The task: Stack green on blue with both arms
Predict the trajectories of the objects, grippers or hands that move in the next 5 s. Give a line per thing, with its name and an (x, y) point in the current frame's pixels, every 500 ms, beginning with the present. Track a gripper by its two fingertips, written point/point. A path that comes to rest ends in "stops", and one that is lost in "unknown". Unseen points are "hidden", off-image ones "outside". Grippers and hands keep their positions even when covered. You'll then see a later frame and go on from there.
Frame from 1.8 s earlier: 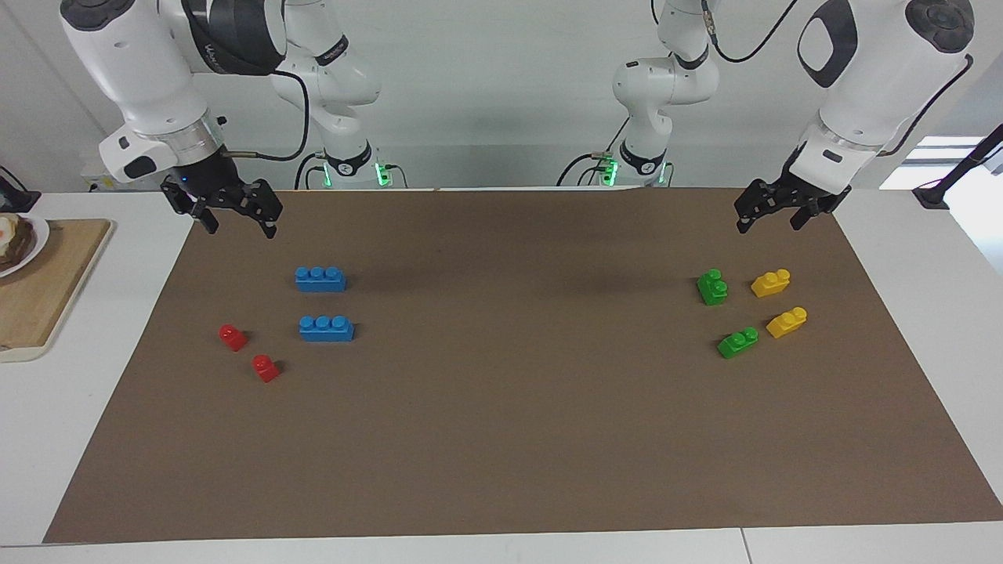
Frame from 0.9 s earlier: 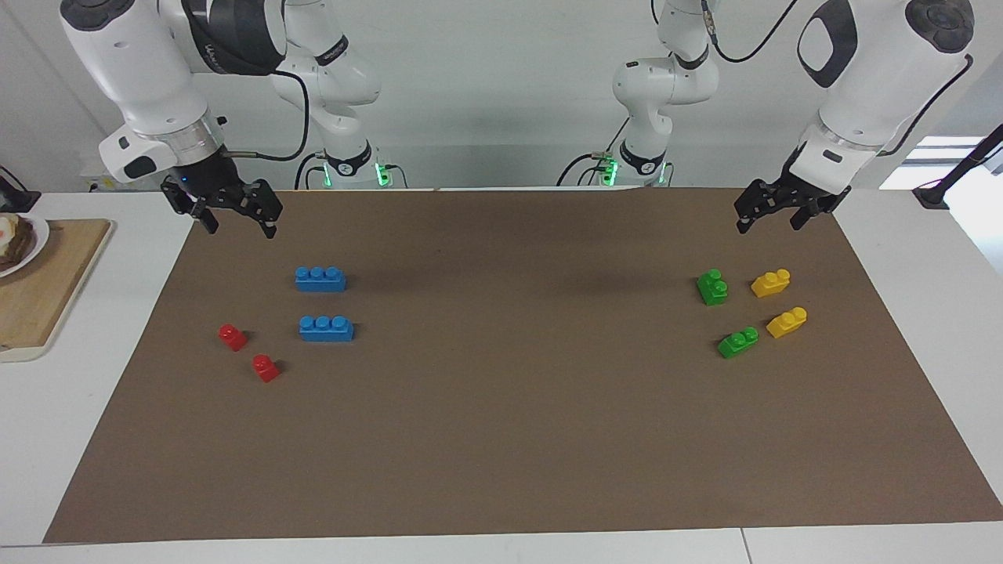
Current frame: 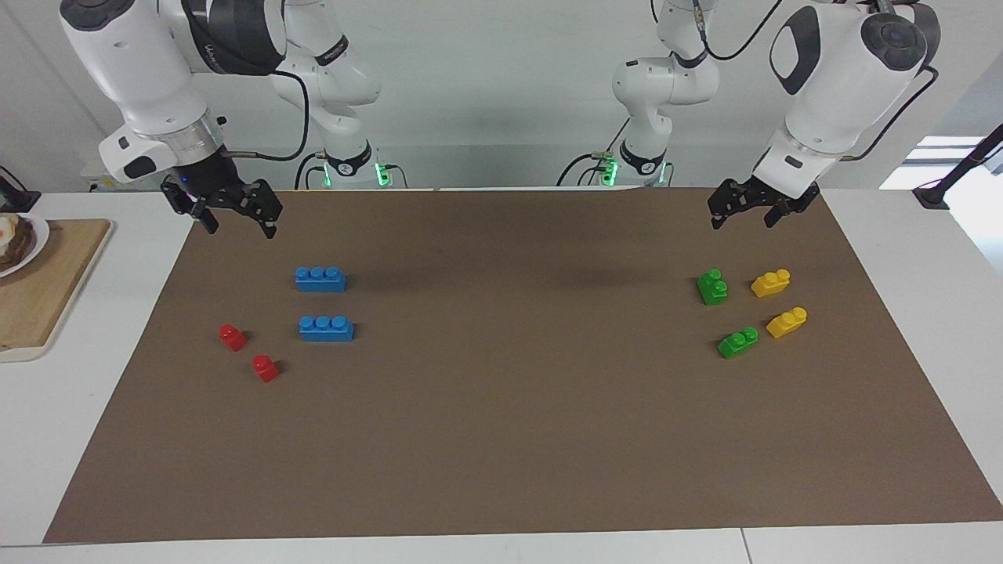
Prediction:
green brick: (712, 287) (712, 287) (712, 287) (712, 287) (712, 287) (712, 287) (712, 287) (712, 287) (724, 283) (707, 272) (680, 261)
robot's left gripper: (718, 225)/(767, 222) (710, 237)/(756, 234) (716, 252)/(757, 247) (706, 263)/(745, 257) (700, 281)/(739, 277) (702, 290)/(739, 286) (696, 290)/(731, 287) (704, 292)/(718, 290) (716, 288)/(730, 285) (701, 277)/(714, 271) (677, 269)/(688, 261)
robot's right gripper: (216, 230)/(270, 234) (202, 230)/(255, 236) (235, 230)/(265, 255) (268, 258)/(276, 297) (282, 281)/(280, 322) (291, 297)/(287, 337) (304, 302)/(302, 341) (307, 306)/(303, 344) (311, 306)/(307, 343) (314, 313)/(311, 350) (309, 315)/(305, 352)

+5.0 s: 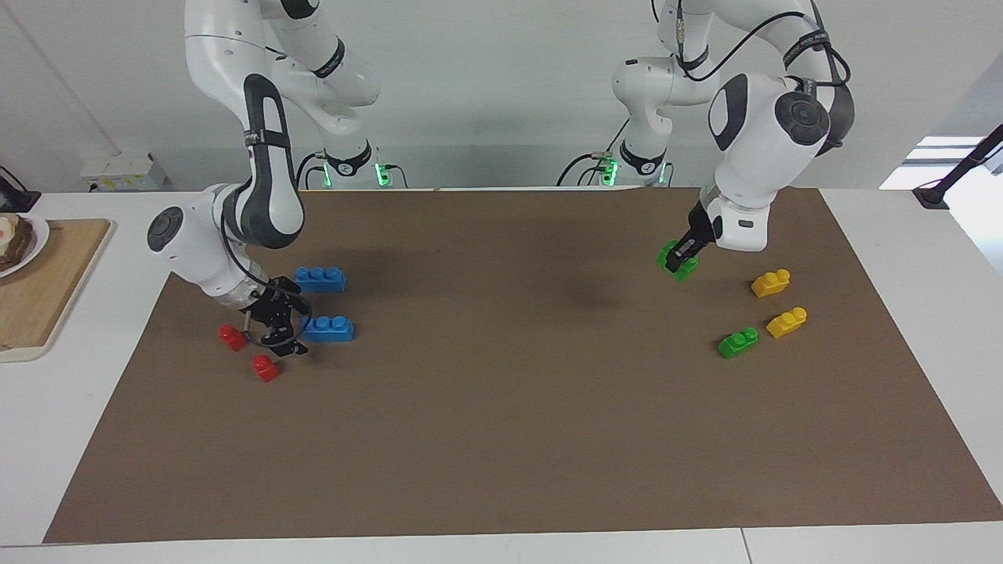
green brick: (677, 260) (663, 260) (658, 261) (656, 266) (649, 273) (638, 282) (607, 282) (574, 289) (548, 299) (531, 306) (524, 306)
long blue brick: (326, 329) (326, 329) (326, 329) (333, 332) (392, 330) (491, 311) (516, 313) stops
robot's left gripper: (674, 269)/(684, 260) (655, 266)/(662, 254) (657, 271)/(662, 259) (655, 276)/(659, 264) (650, 281)/(653, 269) (645, 293)/(641, 279) (611, 294)/(605, 280) (575, 296)/(567, 283) (555, 312)/(547, 299) (539, 315)/(532, 302) (528, 312)/(522, 299)
robot's right gripper: (308, 315)/(305, 352) (312, 318)/(308, 351) (313, 322)/(310, 348) (319, 332)/(318, 345) (367, 338)/(366, 351) (479, 312)/(480, 325) (508, 313)/(509, 325) (500, 316)/(499, 328) stops

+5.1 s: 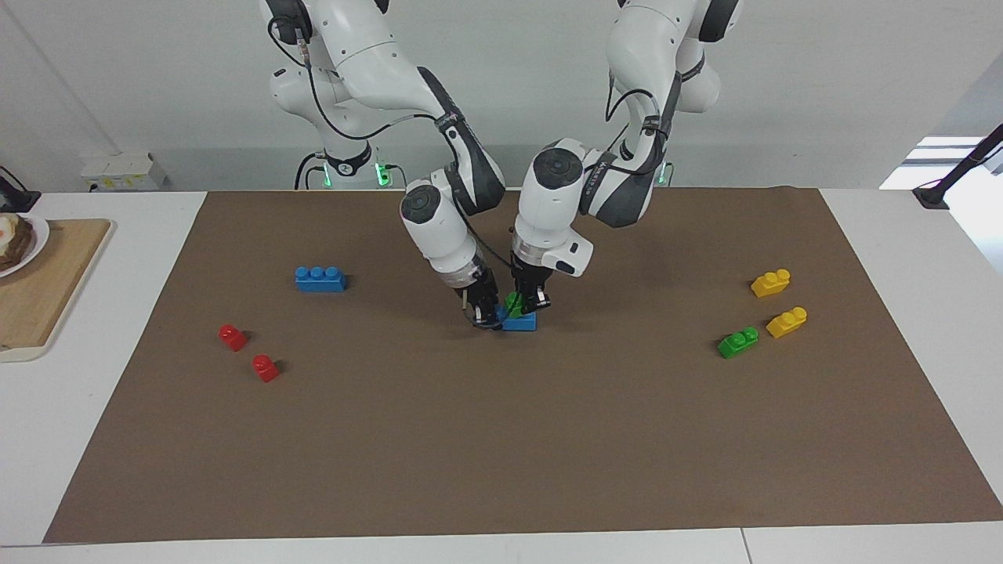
robot's left gripper: (526, 313)/(520, 300) (525, 313)/(519, 300) (523, 314)/(521, 301) (522, 316)/(520, 302) (523, 316)/(520, 303) (532, 329)/(528, 298) (536, 332)/(530, 296) (578, 329)/(567, 292) (624, 300)/(624, 262) (694, 267)/(711, 234) (711, 237)/(747, 221)
robot's right gripper: (499, 316)/(499, 329) (499, 317)/(498, 330) (499, 317)/(498, 330) (499, 317)/(499, 329) (499, 317)/(499, 329) (499, 317)/(498, 330) (496, 317)/(495, 333) (492, 310)/(488, 341) (471, 307)/(463, 344) (430, 304)/(426, 342) (341, 305)/(357, 336)

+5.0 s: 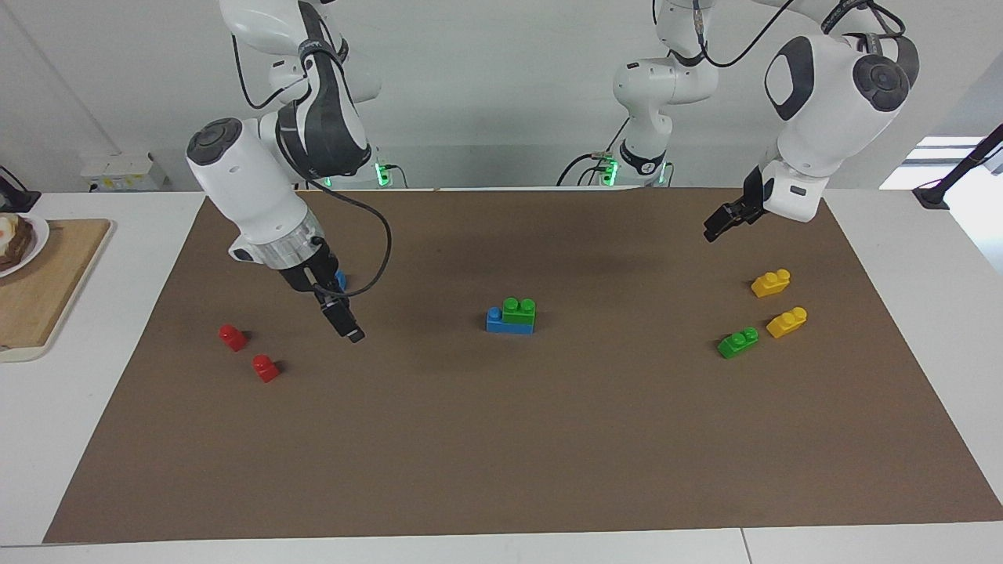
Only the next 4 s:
robot's left gripper: (711, 237)/(747, 221) (711, 238)/(749, 223) (725, 238)/(770, 230) (737, 239)/(787, 235) (735, 244)/(785, 240) (727, 245)/(778, 242) (736, 242)/(787, 239) (728, 239)/(778, 236) (727, 231)/(777, 228)
robot's right gripper: (344, 306)/(359, 338) (272, 269)/(315, 284) (227, 234)/(276, 244) (216, 216)/(266, 225) (209, 204)/(260, 213) stops

